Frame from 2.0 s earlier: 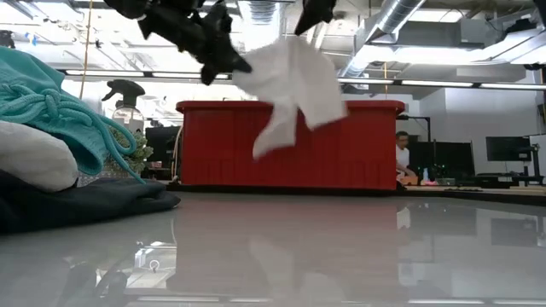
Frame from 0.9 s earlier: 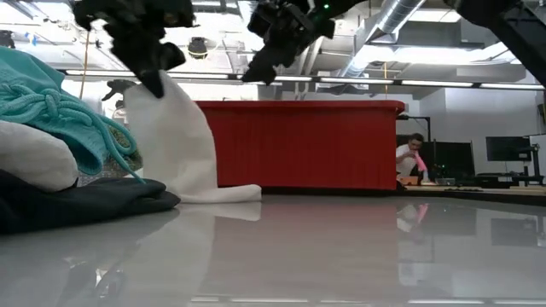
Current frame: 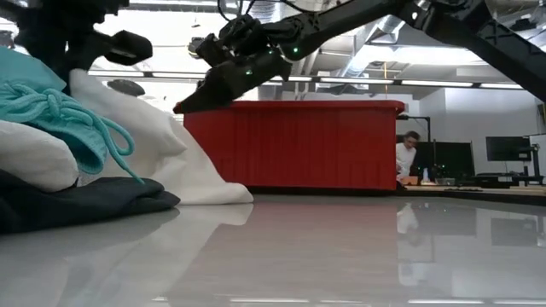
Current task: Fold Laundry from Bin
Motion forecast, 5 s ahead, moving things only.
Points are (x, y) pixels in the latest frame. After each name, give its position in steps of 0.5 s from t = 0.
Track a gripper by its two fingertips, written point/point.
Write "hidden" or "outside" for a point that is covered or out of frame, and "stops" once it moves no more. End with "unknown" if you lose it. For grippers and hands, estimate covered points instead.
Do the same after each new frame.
white shorts: (143, 152) (147, 159) (145, 159) (145, 159) (147, 156) (155, 151) (156, 153) (155, 152) (158, 149) (189, 143) (249, 132)
robot's left gripper: (67, 105)/(67, 105) (94, 124)/(94, 124) (102, 116)/(102, 116) (103, 116)/(103, 116) (114, 113)/(114, 113) (153, 94)/(153, 94) (146, 90)/(146, 90) (144, 89)/(144, 89) (152, 81)/(152, 81) (149, 86)/(149, 86) (194, 86)/(194, 86)
robot's right gripper: (175, 106)/(173, 108) (183, 140)/(179, 143) (158, 133)/(144, 134) (207, 159)/(193, 158) (203, 146)/(205, 145) (169, 120)/(171, 123) (182, 143)/(175, 144) (179, 138)/(173, 141) (171, 141)/(171, 141) (237, 138)/(237, 138) (291, 79)/(291, 78)

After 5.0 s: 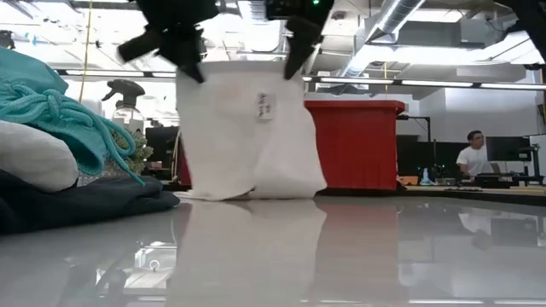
white shorts: (249, 132) (270, 104) (291, 116) (281, 99) (308, 144) (298, 178) (317, 200) stops
robot's left gripper: (194, 86)/(194, 86) (234, 46)/(234, 46) (231, 62)/(231, 62) outside (235, 79)/(235, 79) (240, 137)/(240, 137) (245, 141)/(248, 138) (281, 77)/(286, 65) outside outside (289, 41)/(288, 19)
robot's right gripper: (291, 79)/(291, 78) (333, 63)/(333, 62) (349, 52)/(349, 52) (366, 10)/(367, 11) (358, 89)/(359, 89) (333, 150)/(338, 149) (323, 148)/(336, 149) (314, 42)/(318, 53) outside outside/(407, 9) (349, 116)/(372, 132)

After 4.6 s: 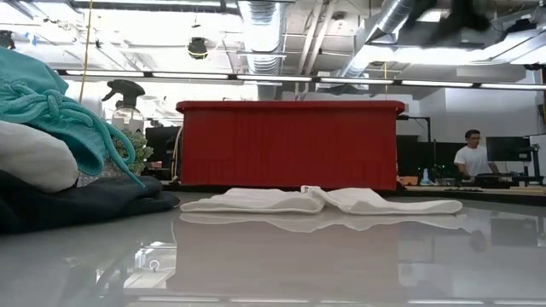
white shorts: (317, 200) (319, 200) (320, 200) (321, 200) (321, 200) (321, 200) (323, 200) (335, 199) (349, 193) (354, 185) (349, 182)
robot's left gripper: outside (278, 71)/(278, 51) (260, 107)/(262, 90) (274, 149)/(279, 136) (260, 186)/(268, 179) (259, 190)/(265, 184) (256, 193)/(263, 188) (259, 202)/(266, 196) (273, 211)/(281, 205) (285, 202)/(293, 194) (289, 198)/(297, 190)
robot's right gripper: (403, 31)/(419, 50) (340, 138)/(364, 151) (323, 192)/(346, 200) (340, 174)/(363, 178) (350, 177)/(373, 179) (346, 183)/(369, 187) (346, 206)/(364, 208) (344, 192)/(346, 192) (325, 174)/(326, 174) (297, 150)/(298, 150) (292, 146)/(293, 146)

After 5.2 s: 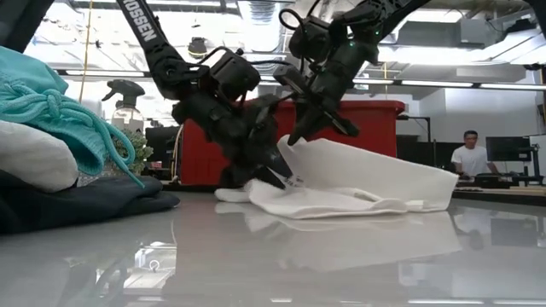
white shorts: (345, 182) (335, 182) (324, 184) (322, 187) (338, 186) (327, 184) (322, 183) (319, 178) (316, 177) (321, 181) (328, 183)
robot's left gripper: (285, 189)/(291, 178) (255, 156)/(259, 148) (267, 147)/(267, 147) (287, 198)/(287, 198) (335, 218)/(335, 218) (286, 177)/(286, 177) (238, 197)/(238, 197) (243, 201)/(243, 201) (254, 194)/(254, 194) (256, 205)/(256, 205) (278, 195)/(278, 195)
robot's right gripper: (289, 144)/(290, 145) (288, 144)/(289, 145) (290, 145)/(291, 146) (298, 150)/(298, 150) (299, 150)/(300, 151) (303, 146)/(304, 146) (303, 146)/(303, 146) (295, 139)/(296, 140) (274, 123)/(274, 125) (274, 139)/(275, 140) (273, 140)/(274, 141)

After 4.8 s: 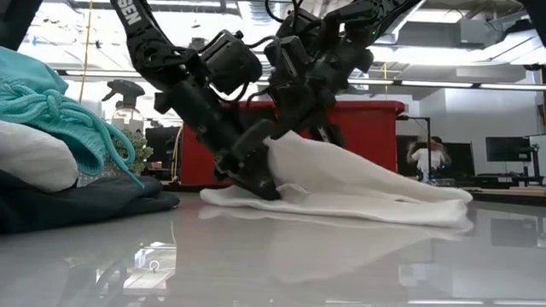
white shorts: (333, 183) (320, 183) (308, 183) (302, 185) (306, 191) (303, 192) (292, 189) (288, 190) (293, 194) stops
robot's left gripper: (277, 204)/(277, 204) (238, 156)/(238, 156) (192, 179)/(192, 179) (218, 215)/(218, 215) (222, 206)/(222, 206) (175, 159)/(175, 159) (203, 106)/(203, 106) (204, 113)/(204, 113) (212, 109)/(212, 109) (215, 110)/(215, 110) (216, 126)/(216, 126)
robot's right gripper: (274, 138)/(274, 139) (270, 136)/(271, 137) (271, 139)/(271, 140) (262, 129)/(263, 130) (240, 155)/(240, 156) (233, 158)/(234, 159) (221, 149)/(223, 155) (213, 120)/(222, 152) (370, 147)/(361, 146) (397, 183)/(386, 174) (376, 181)/(362, 172)

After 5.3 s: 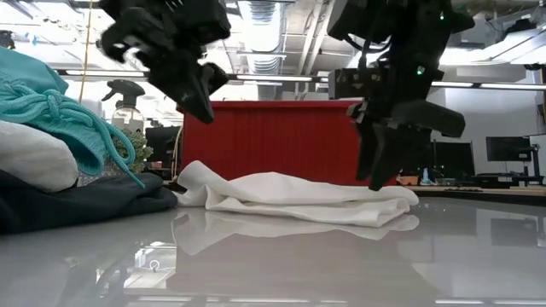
white shorts: (295, 197) (295, 197) (295, 197) (296, 196) (296, 196) (294, 194) (292, 191) (291, 188) (293, 186) (297, 185) (300, 184)
robot's left gripper: (210, 122)/(210, 122) (194, 123)/(179, 120) (214, 174)/(192, 180) (213, 175)/(207, 177) (211, 176)/(211, 176) (221, 169)/(221, 169) (224, 161)/(224, 161) (247, 139)/(247, 139) (252, 139)/(252, 139) stops
robot's right gripper: (373, 191)/(360, 181) (376, 191)/(362, 181) (378, 192)/(364, 182) (398, 196)/(380, 186) (389, 193)/(380, 188) (399, 194)/(397, 193) (395, 193)/(384, 181) (378, 189)/(372, 181) (386, 192)/(382, 189) (399, 218)/(387, 205) (403, 211)/(400, 209)

